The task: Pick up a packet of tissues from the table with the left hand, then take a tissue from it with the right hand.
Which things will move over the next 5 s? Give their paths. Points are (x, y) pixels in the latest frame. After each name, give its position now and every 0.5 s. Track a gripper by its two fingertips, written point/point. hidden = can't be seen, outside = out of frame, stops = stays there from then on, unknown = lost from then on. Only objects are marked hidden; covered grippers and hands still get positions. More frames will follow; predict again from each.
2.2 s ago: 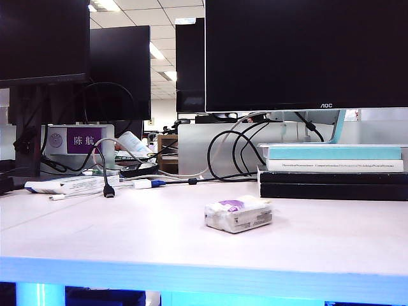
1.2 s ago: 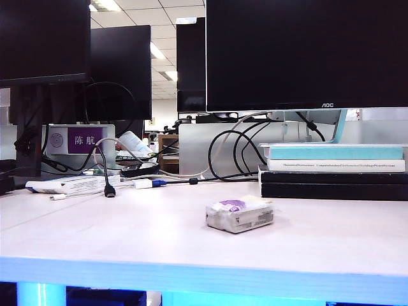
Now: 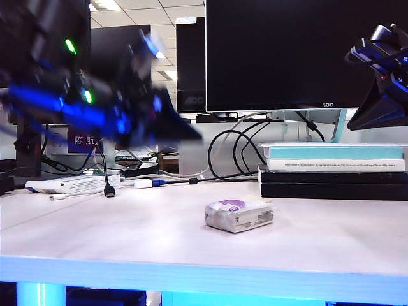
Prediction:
white and purple tissue packet: (238, 214) (238, 214) (238, 214) (238, 214) (246, 210) (247, 175) (257, 147) (268, 126) (277, 110) (283, 103) (281, 107)
folded beige tissue: (245, 203) (245, 203) (245, 203) (245, 203) (253, 199) (253, 162) (264, 132) (277, 107) (287, 90) (291, 83) (289, 89)
robot's left gripper: (187, 146)/(207, 142) (216, 172)/(250, 166) (217, 204)/(260, 209) (221, 219)/(264, 224) (243, 227)/(254, 229) (244, 182)/(251, 185) (254, 143)/(258, 143) (260, 134)/(264, 134) (270, 119)/(275, 118) (275, 115)/(280, 113) (274, 117)/(279, 115)
robot's right gripper: (343, 125)/(345, 127) (343, 125)/(345, 126) (344, 126)/(345, 127) (345, 130)/(347, 132) (346, 133)/(348, 134) (320, 115)/(322, 117) (306, 66)/(306, 69) (306, 55)/(306, 59) (305, 58)/(305, 62) (305, 55)/(305, 59) (298, 27)/(296, 86)

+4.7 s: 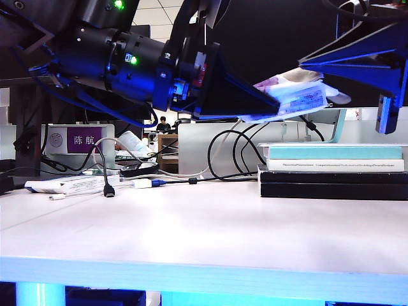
white and purple tissue packet: (284, 100) (278, 114) (271, 129) (277, 122) (279, 112) (264, 118) (220, 144) (191, 166) (196, 203) (198, 218) (198, 218)
folded beige tissue: (293, 80) (286, 96) (282, 112) (287, 104) (288, 94) (295, 103) (309, 134) (320, 156) (340, 200) (348, 217) (348, 217)
robot's left gripper: (277, 111)/(281, 109) (272, 122)/(278, 120) (266, 139)/(272, 138) (270, 132)/(276, 131) (274, 118)/(280, 116) (261, 127)/(266, 126) (211, 153)/(216, 153) (183, 165)/(191, 166) (170, 168)/(204, 163) (166, 152)/(203, 144) (79, 105)/(116, 97)
robot's right gripper: (300, 51)/(300, 55) (296, 29)/(297, 93) (293, 37)/(294, 85) (293, 41)/(295, 88) (294, 53)/(296, 84) (296, 100)/(297, 104) (314, 123)/(315, 126) (322, 135)/(324, 137) (322, 155)/(369, 192) (323, 149)/(369, 185) (367, 61)/outside

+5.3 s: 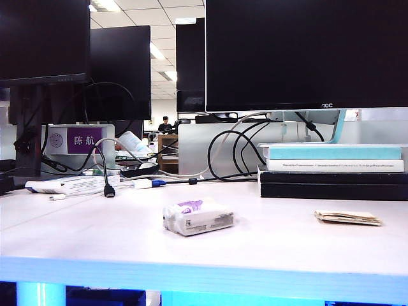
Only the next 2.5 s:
robot's left gripper: outside/(15, 95) outside outside outside outside outside

